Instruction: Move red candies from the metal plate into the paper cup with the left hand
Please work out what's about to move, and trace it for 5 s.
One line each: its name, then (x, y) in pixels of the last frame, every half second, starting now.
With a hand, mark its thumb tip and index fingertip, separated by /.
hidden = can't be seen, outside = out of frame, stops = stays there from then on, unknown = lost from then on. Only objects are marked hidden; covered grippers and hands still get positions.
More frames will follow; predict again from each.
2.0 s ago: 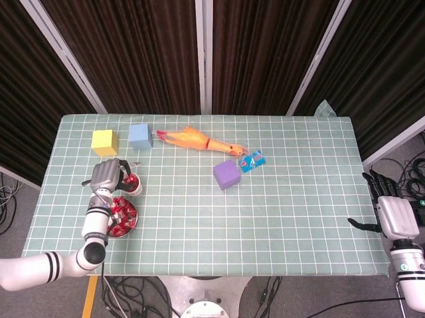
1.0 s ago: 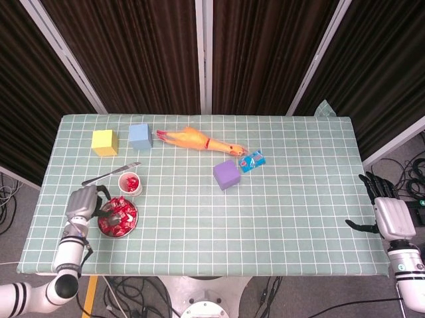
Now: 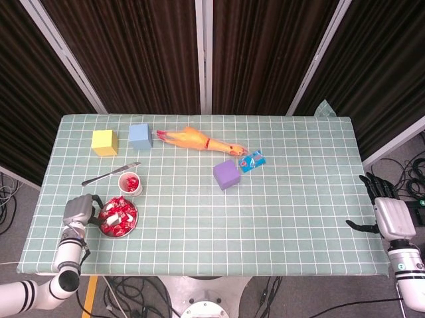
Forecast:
red wrapped candy: (107, 211) (107, 211) (108, 211) (109, 211) (108, 211) (103, 200) (114, 187) (124, 182) (129, 183) stops
left robot hand: (104, 221)/(103, 208) (106, 219)/(106, 207) (107, 217)/(106, 208) (109, 217)/(107, 209) (109, 216)/(107, 208) (103, 204)/(100, 197) (115, 192)/(112, 184) (124, 186)/(122, 178) (128, 185)/(126, 174) (122, 189)/(120, 175) (108, 206)/(105, 193)

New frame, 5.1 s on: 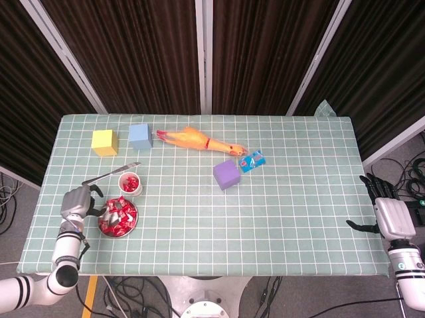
red wrapped candy: (112, 206) (112, 206) (112, 206) (111, 207) (110, 207) (110, 207) (109, 208) (109, 209) (107, 203) (104, 185) (123, 180)
left robot hand: (106, 209)/(102, 197) (108, 213)/(105, 201) (115, 215)/(116, 202) (111, 215)/(113, 205) (108, 215)/(106, 204) (111, 214)/(109, 203) (111, 214)/(109, 204) (111, 214)/(109, 206) (109, 208)/(107, 200) (105, 190)/(102, 182) (123, 185)/(122, 177)

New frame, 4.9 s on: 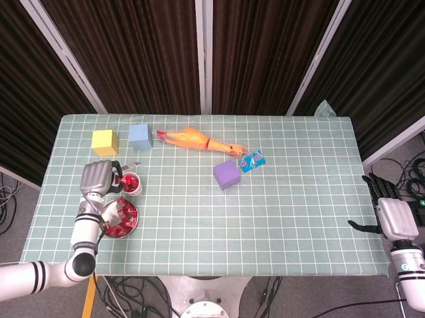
left robot hand: (122, 185)/(121, 177) (128, 185)/(126, 176) (129, 185)/(127, 174) (110, 201)/(107, 191) (108, 219)/(104, 206) (116, 222)/(115, 210) (124, 222)/(123, 209) (127, 223)/(126, 211) (129, 224)/(124, 209) (123, 222)/(121, 210) (117, 220)/(116, 208)

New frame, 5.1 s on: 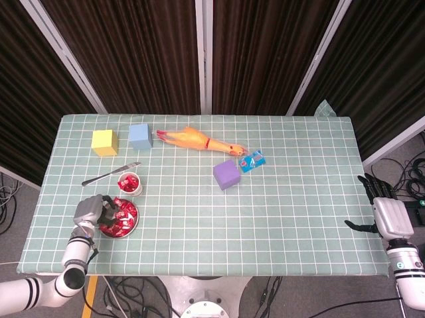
red wrapped candy: (120, 215) (120, 215) (120, 215) (121, 215) (118, 214) (111, 208) (110, 190) (127, 182) (130, 180) stops
left robot hand: (116, 220)/(115, 208) (124, 219)/(123, 209) (123, 221)/(121, 210) (125, 220)/(122, 210) (123, 218)/(120, 209) (115, 212)/(113, 203) (114, 194)/(112, 185) (131, 187)/(129, 177) (133, 186)/(131, 176) (133, 186)/(131, 176) (130, 185)/(128, 176)

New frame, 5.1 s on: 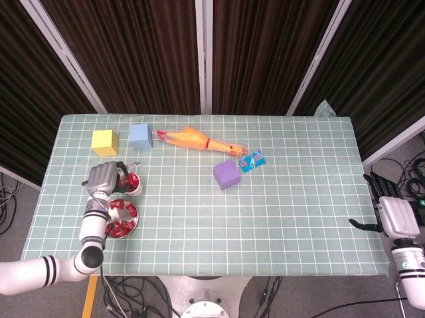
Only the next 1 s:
left robot hand: (129, 185)/(127, 176) (120, 175)/(115, 159) (94, 198)/(89, 171)
right robot hand: (349, 220)/(364, 175) (352, 218)/(369, 173) (357, 222)/(375, 176)

